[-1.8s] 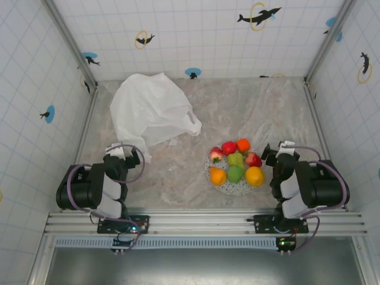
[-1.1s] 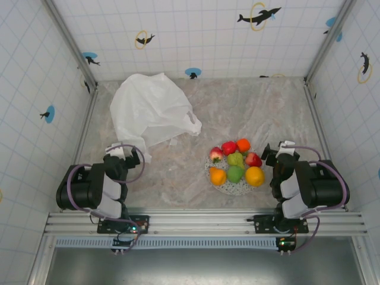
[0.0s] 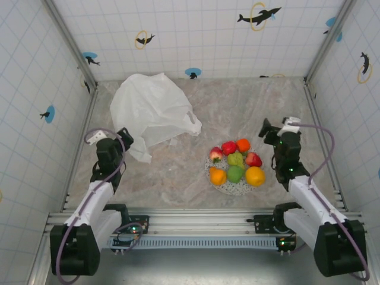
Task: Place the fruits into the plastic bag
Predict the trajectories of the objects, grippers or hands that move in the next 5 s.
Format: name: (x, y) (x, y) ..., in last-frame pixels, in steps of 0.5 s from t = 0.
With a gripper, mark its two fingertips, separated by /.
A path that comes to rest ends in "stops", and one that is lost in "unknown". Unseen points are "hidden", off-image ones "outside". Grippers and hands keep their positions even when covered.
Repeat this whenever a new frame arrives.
white plastic bag: (151, 112) (151, 111) (151, 111) (152, 111) (153, 113) (157, 111) (159, 116) (160, 120) (161, 120) (164, 122) (173, 127)
robot's left gripper: (112, 141)/(125, 129) (136, 157)/(151, 151) (146, 147)/(146, 147) (150, 145)/(150, 145) (151, 145)/(151, 145) (154, 159)/(157, 158) (144, 133)/(160, 133) (157, 129)/(173, 135) (162, 128)/(172, 133) (173, 123)/(173, 123) (178, 113)/(178, 113)
robot's right gripper: (266, 119)/(288, 125) (225, 128)/(245, 123) (200, 132)/(216, 123) (189, 130)/(202, 117) (195, 123)/(198, 118) (192, 103)/(193, 103) (195, 115)/(195, 115) (198, 116)/(198, 116) (199, 116)/(199, 116) (204, 114)/(204, 113) (204, 101)/(214, 98)

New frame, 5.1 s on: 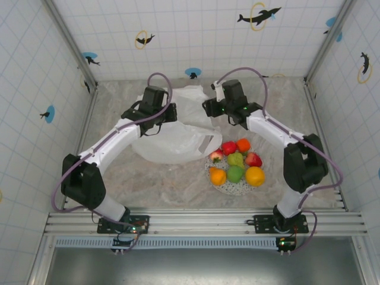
white plastic bag: (175, 128) (171, 137) (172, 136) (166, 132) (160, 127) (161, 131) (161, 136) (161, 138) stops
orange pear: (217, 176) (217, 176) (217, 176) (217, 176) (217, 176) (217, 176) (217, 176) (217, 176) (217, 176) (214, 173) (196, 160)
robot's left gripper: (175, 112)/(175, 112) (177, 121)/(177, 121) (178, 120)/(178, 120) (165, 123)/(165, 123) (153, 121)/(153, 121) (161, 120)/(161, 120) (160, 125)/(160, 125) (161, 125)/(161, 125) (161, 125)/(161, 125) stops
robot's right gripper: (203, 105)/(217, 100) (208, 129)/(225, 122) (203, 133)/(218, 124) (197, 124)/(197, 124) (196, 118)/(196, 118) (197, 130)/(209, 124) (207, 157)/(225, 149) (208, 180)/(225, 168) (209, 180)/(224, 168) (211, 178)/(221, 168) (189, 169)/(198, 158)

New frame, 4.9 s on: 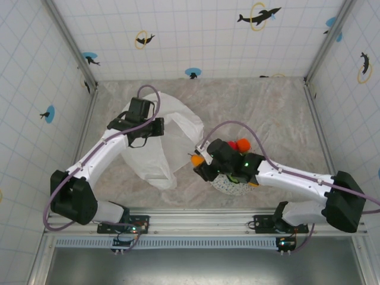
white plastic bag: (161, 140) (162, 141) (165, 143) (167, 145) (169, 143) (170, 142) (168, 142) (167, 142) stops
orange pear: (199, 162) (184, 153) (190, 140) (191, 142) (191, 140) (191, 139) hidden hidden hidden hidden hidden
robot's left gripper: (163, 127)/(163, 127) (166, 128)/(166, 128) (170, 129)/(170, 129) (174, 130)/(174, 130) (178, 128)/(178, 128) (184, 128)/(184, 128) (184, 128)/(184, 128) (179, 125)/(179, 125) (173, 125)/(173, 125) stops
robot's right gripper: (195, 170)/(205, 160) (179, 157)/(189, 147) (185, 144)/(196, 137) (185, 147)/(196, 141) (188, 142)/(199, 139) (181, 136)/(191, 139) (173, 129)/(183, 135) (175, 135)/(188, 138) (187, 147)/(202, 144) (208, 151)/(224, 147) (208, 152)/(223, 149)

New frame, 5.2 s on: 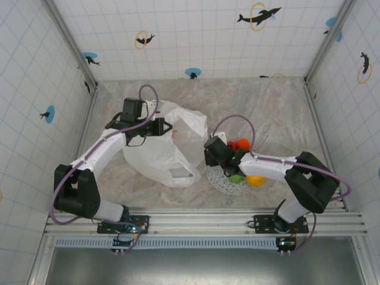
robot's right gripper: (207, 153)/(223, 150) (207, 154)/(221, 151) (208, 153)/(220, 151) (202, 159)/(213, 155) (179, 154)/(187, 147) (175, 146)/(185, 141) (159, 139)/(171, 139) (168, 146)/(181, 143) (172, 145)/(187, 138) (182, 150)/(197, 141) (199, 149)/(214, 143)

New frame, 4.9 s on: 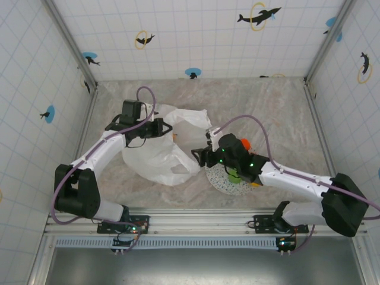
round green fruit: (235, 174) (235, 174) (235, 174) hidden hidden (204, 151) (190, 148) (185, 152) (185, 161) (184, 170) (182, 173)
robot's right gripper: (192, 151)/(207, 143) (215, 159)/(232, 153) (225, 176)/(241, 163) (230, 181)/(242, 167) (228, 179)/(237, 168) (207, 157)/(217, 148) (185, 153)/(195, 146) (172, 139)/(184, 137) (166, 132)/(181, 133) (169, 141)/(188, 138) (174, 165)/(190, 158)

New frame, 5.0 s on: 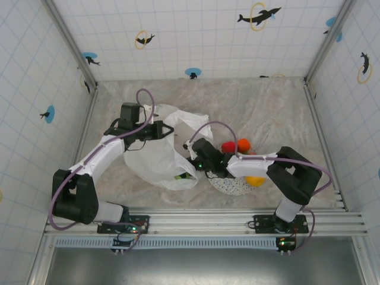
round green fruit: (182, 173) hidden hidden hidden hidden (171, 141) stops
large yellow-orange fruit: (255, 176) (255, 176) (255, 176) (255, 176) (255, 176) (255, 176) (255, 176) (255, 176) (255, 177) (242, 159) (221, 154)
robot's right gripper: (174, 169)/(189, 161) (174, 172)/(184, 166) (168, 147)/(178, 144) (164, 140)/(180, 138) (178, 148)/(195, 141) (200, 157)/(216, 148) (236, 163)/(257, 157) (244, 174)/(266, 171) (244, 176)/(261, 174) (234, 160)/(250, 157) (206, 149)/(220, 143)

